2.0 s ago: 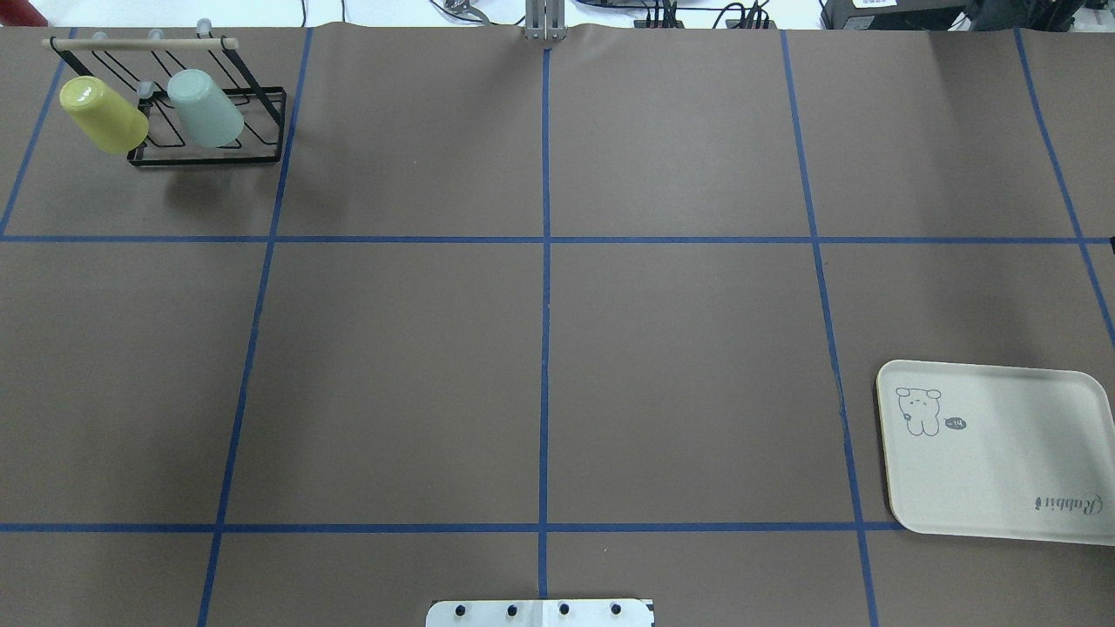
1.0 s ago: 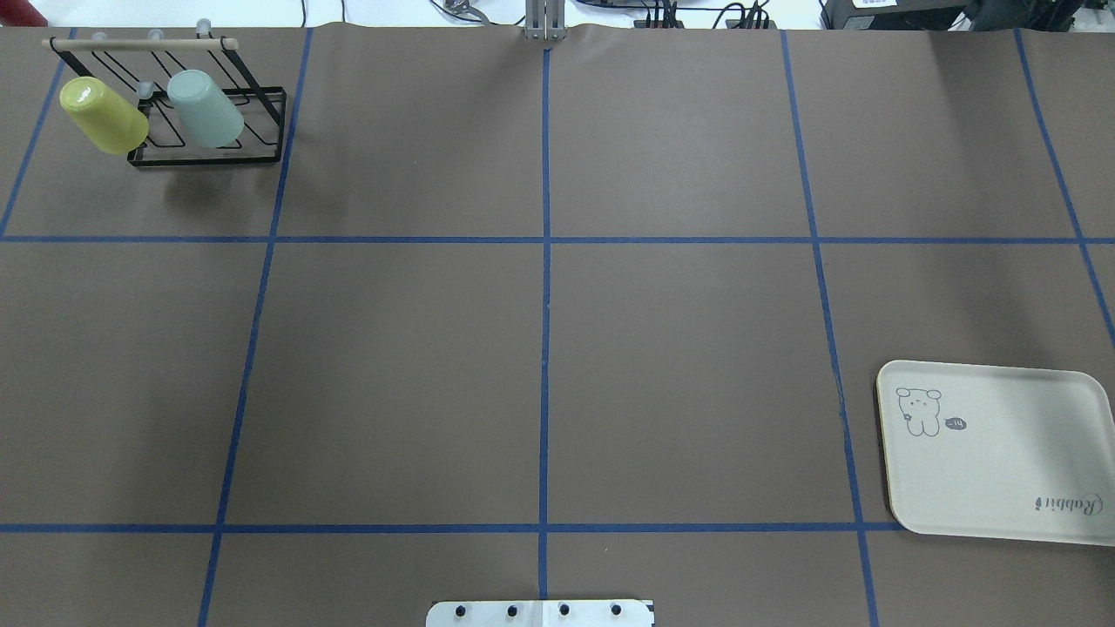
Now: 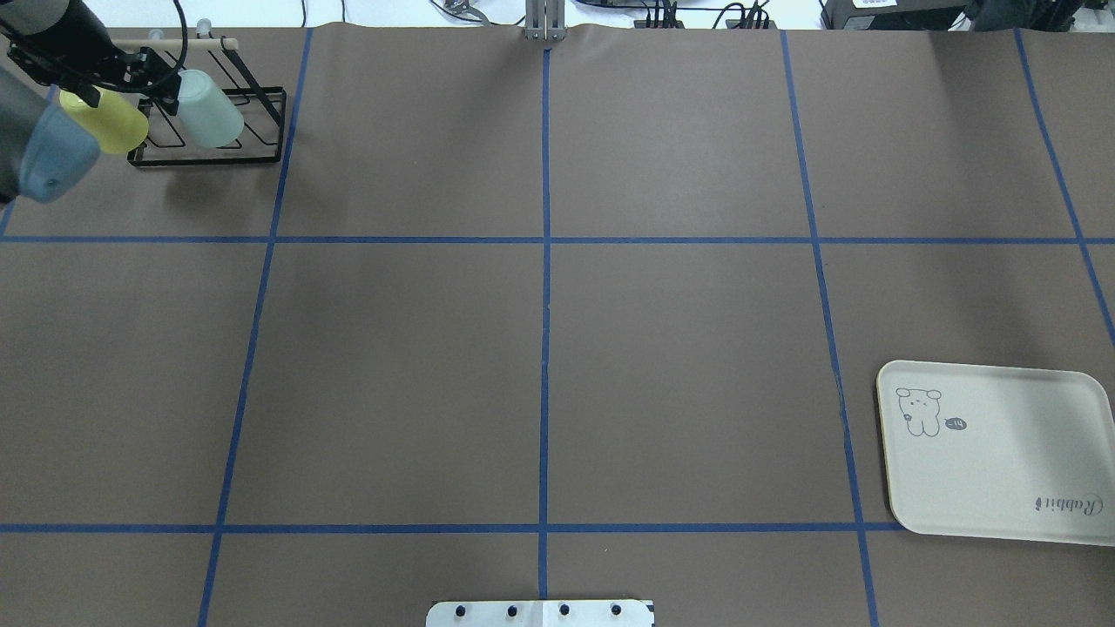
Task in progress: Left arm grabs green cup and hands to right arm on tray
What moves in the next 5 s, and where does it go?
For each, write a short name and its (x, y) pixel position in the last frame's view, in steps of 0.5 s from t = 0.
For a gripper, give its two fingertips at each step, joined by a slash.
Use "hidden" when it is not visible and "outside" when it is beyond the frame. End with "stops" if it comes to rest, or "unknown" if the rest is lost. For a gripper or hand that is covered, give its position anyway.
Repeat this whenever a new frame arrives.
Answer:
pale green cup: (206, 108) (206, 108) (206, 108) (207, 108) (208, 108) (206, 103) (197, 91) (185, 57) (189, 50) (327, 114) (465, 156)
robot's left gripper: (102, 103)/(174, 111) (147, 90)/(216, 98) (162, 105)/(229, 114) (167, 110)/(231, 118) (174, 104)/(236, 113) (169, 99)/(228, 109) (170, 82)/(218, 90) (151, 42)/(205, 49) (155, 42)/(217, 43) (306, 128)/(364, 106) (444, 170)/(492, 130)
robot's right gripper: outside outside outside outside outside outside outside outside (1096, 246)/outside (1011, 202)/(1070, 197) (880, 183)/(930, 200)

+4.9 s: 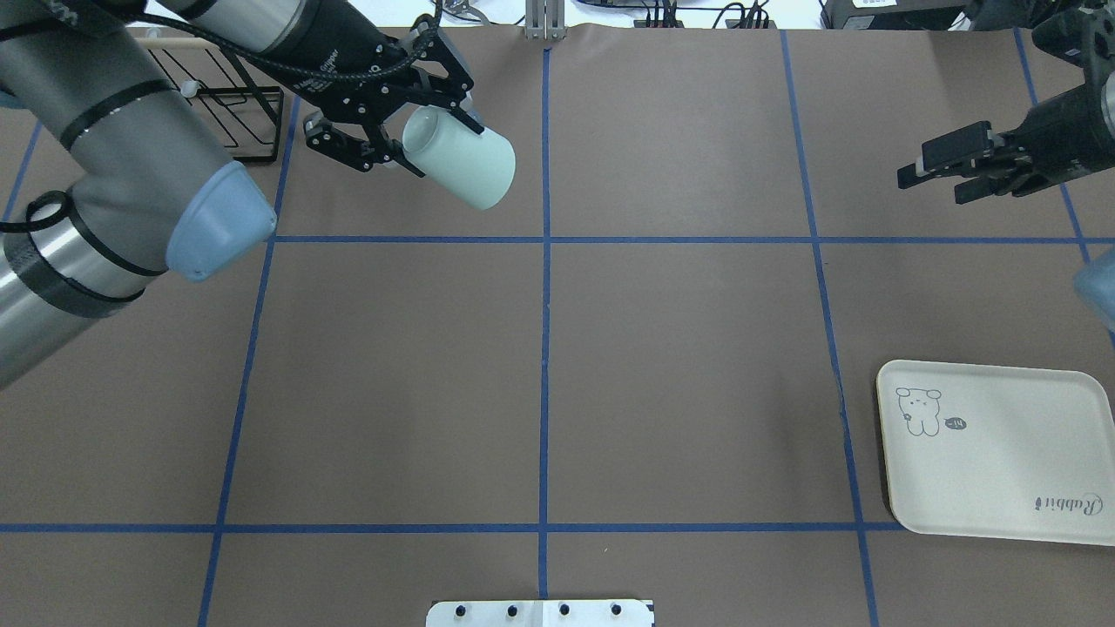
pale green cup: (458, 157) (504, 149) (546, 143) (560, 153) (583, 185) (615, 208) (639, 220) (657, 244) (663, 260) (682, 265) (714, 266)
robot's left gripper: (428, 168)/(478, 131) (487, 164)/(527, 112) (520, 169)/(554, 107) (532, 179)/(562, 109) (557, 214)/(584, 139) (593, 245)/(621, 166) (612, 254)/(639, 174) (628, 277)/(657, 199) (634, 295)/(664, 218) (619, 307)/(660, 201) (561, 241)/(593, 136)
robot's right gripper: (898, 182)/(951, 196) (802, 187)/(842, 221) (737, 218)/(766, 260) (695, 245)/(697, 297) (681, 231)/(668, 293) (672, 225)/(652, 292) (674, 251)/(649, 312) (661, 274)/(646, 308) (664, 278)/(653, 300) (672, 290)/(670, 293) (704, 290)/(702, 293)

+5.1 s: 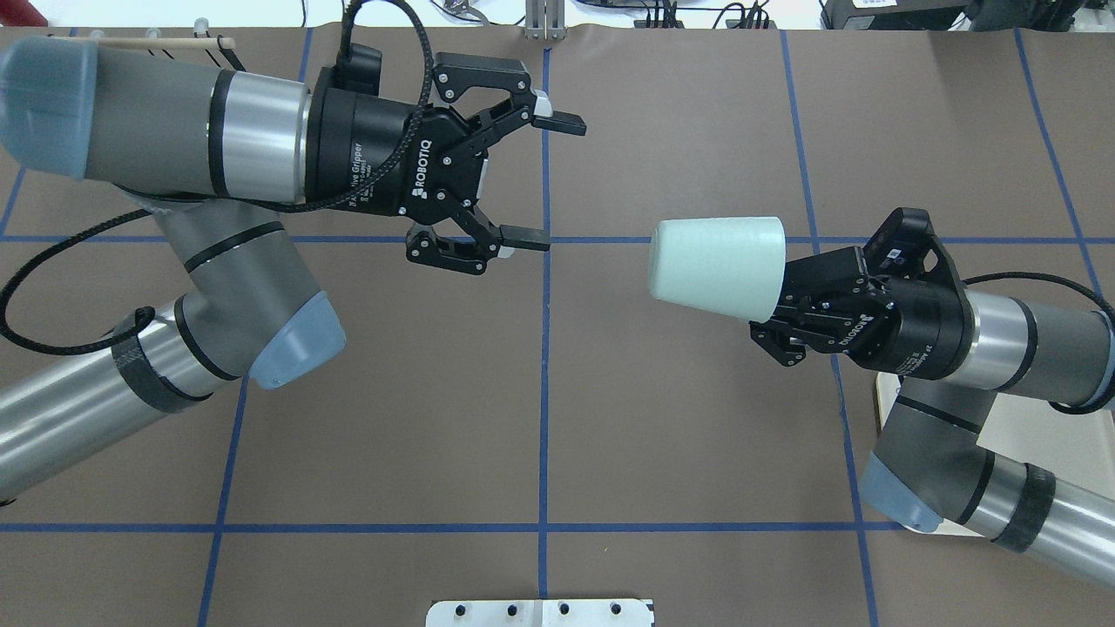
pale green cup: (718, 266) (755, 252) (854, 261) (943, 322) (1019, 380) (1040, 424) (1042, 437) stops
robot's left gripper: (548, 237)/(579, 135) (463, 217)/(490, 135) (446, 216)/(473, 141) (446, 216)/(475, 143) (432, 206)/(467, 137) (429, 202)/(465, 133) (428, 201)/(463, 132) (415, 186)/(450, 117) (259, 136)/(297, 82) (59, 112)/(108, 87) outside
robot's right gripper: (710, 289)/(708, 292) (760, 266)/(760, 269) (876, 276)/(877, 277) (972, 308)/(974, 308) (1045, 387)/(1047, 387) (1063, 429)/(1065, 429) (1061, 438)/(1064, 438) (1051, 430)/(1088, 429) (1097, 376)/outside outside outside

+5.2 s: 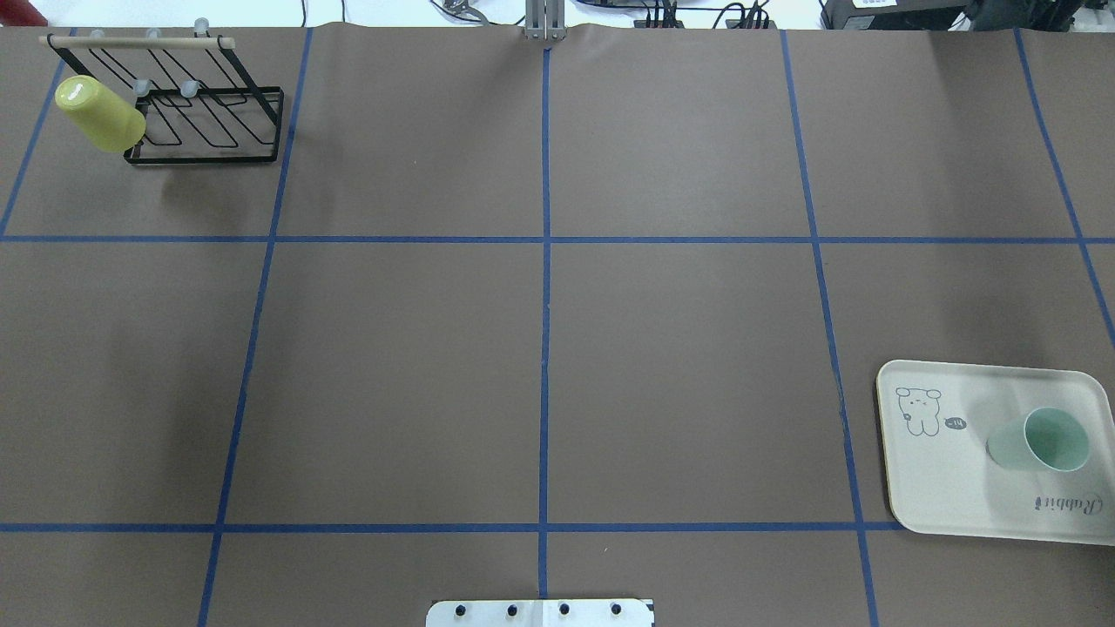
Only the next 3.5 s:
robot's right gripper: outside outside (1110, 250)/outside (1110, 242)/outside (1105, 234)/outside stops

